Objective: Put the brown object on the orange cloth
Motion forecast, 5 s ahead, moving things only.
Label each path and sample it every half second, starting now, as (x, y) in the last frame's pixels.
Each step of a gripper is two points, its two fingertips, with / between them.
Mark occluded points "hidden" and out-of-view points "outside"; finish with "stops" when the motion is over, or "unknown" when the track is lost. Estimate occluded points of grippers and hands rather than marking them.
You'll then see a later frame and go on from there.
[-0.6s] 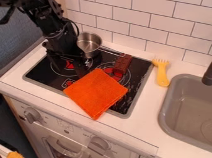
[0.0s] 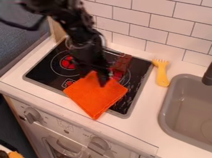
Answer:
brown chocolate bar: (123, 64) (123, 64) (123, 64) (123, 64) (127, 63) (131, 63) (134, 62) (120, 58) (101, 79) (96, 91) (97, 92)
black robot gripper: (82, 77)/(103, 86) (92, 73)/(112, 82) (102, 69)/(121, 77) (111, 66)/(129, 73) (116, 65)/(132, 72) (120, 65)/(135, 71) (125, 63)/(138, 70) (109, 58)/(123, 66) (89, 79)/(104, 88) (84, 91)/(100, 102) (84, 93)/(104, 104)

